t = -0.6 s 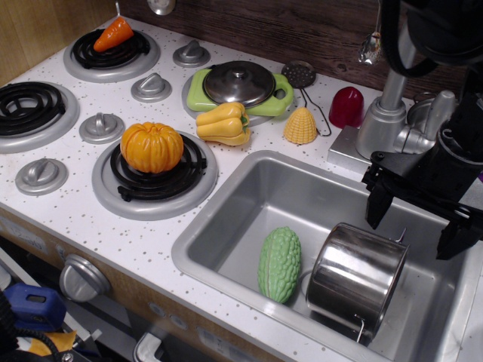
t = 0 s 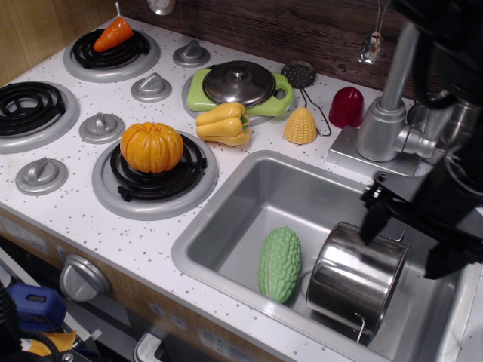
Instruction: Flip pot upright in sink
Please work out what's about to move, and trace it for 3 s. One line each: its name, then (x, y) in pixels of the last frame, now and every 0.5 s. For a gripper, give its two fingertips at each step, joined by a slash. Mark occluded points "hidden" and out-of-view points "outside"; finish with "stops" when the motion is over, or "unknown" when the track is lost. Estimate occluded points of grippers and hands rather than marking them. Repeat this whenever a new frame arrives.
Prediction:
stainless steel pot: (357, 280) (357, 280) (357, 280) (346, 277) (360, 281) (364, 286) (339, 282)
black robot gripper: (365, 244)/(427, 277) (357, 249)/(407, 287) (349, 254)/(386, 296) (324, 252)/(351, 278) (320, 253)/(337, 263) (316, 254)/(344, 275) (296, 245)/(344, 284)

